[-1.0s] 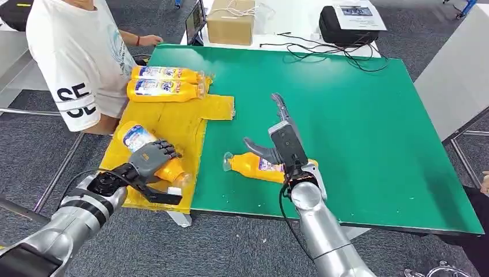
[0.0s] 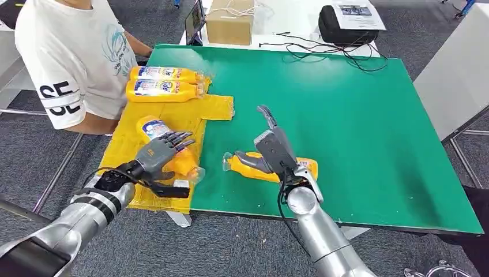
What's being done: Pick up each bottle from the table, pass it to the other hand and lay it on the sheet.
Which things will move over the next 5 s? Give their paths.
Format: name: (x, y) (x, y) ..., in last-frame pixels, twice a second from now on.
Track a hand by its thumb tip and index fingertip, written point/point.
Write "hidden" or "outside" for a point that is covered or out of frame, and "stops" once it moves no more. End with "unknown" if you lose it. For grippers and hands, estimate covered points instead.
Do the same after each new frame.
orange juice bottle: (168, 148) (168, 148) (166, 150) (166, 146) (168, 126) (158, 116) (156, 116) stops
orange juice bottle: (273, 168) (273, 168) (273, 168) (273, 167) (274, 166) (274, 160) (273, 156) (269, 150) (254, 122) (227, 122) (206, 126)
left robot hand: (175, 174)/(195, 141) (157, 155)/(138, 111) (146, 139)/(107, 100) (150, 136)/(110, 96) (160, 137)/(125, 96) (168, 136)/(133, 95) (173, 134)/(142, 90) (180, 136)/(153, 93) (202, 149)/(186, 108) (212, 153)/(200, 118) (216, 153)/(209, 121)
right robot hand: (235, 153)/(259, 107) (240, 163)/(264, 124) (247, 175)/(268, 134) (258, 175)/(280, 142) (267, 176)/(289, 143) (274, 174)/(294, 145) (277, 169)/(292, 148) (272, 166)/(288, 145) (258, 157)/(276, 129) (238, 154)/(252, 124) (222, 157)/(233, 124)
human hand on the left: outside outside (132, 96)/(135, 107) (158, 108)/(167, 124) (161, 108)/(168, 119) (154, 95)/(160, 107) (135, 70)/(137, 77) (129, 85)/(131, 93) outside outside outside

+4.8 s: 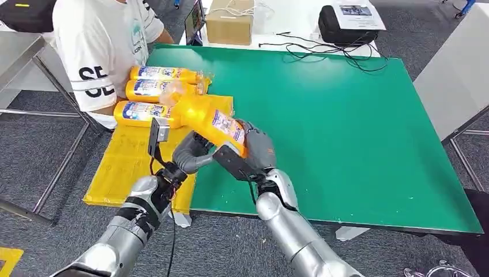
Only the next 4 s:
orange juice bottle: (210, 122) (199, 132) (194, 136) (193, 136) (188, 133) (182, 127) (173, 128) (161, 139) (149, 151)
left robot hand: (217, 155)/(208, 125) (214, 150)/(212, 116) (213, 149)/(213, 113) (213, 149)/(212, 113) (203, 141)/(199, 113) (196, 138)/(178, 111) (188, 144)/(164, 115) (173, 157)/(164, 128) (159, 170)/(164, 141)
right robot hand: (226, 153)/(238, 121) (216, 164)/(226, 130) (212, 169)/(220, 134) (210, 170)/(219, 135) (209, 169)/(225, 132) (223, 156)/(248, 117) (236, 144)/(267, 104) (240, 138)/(272, 98) (244, 133)/(278, 93)

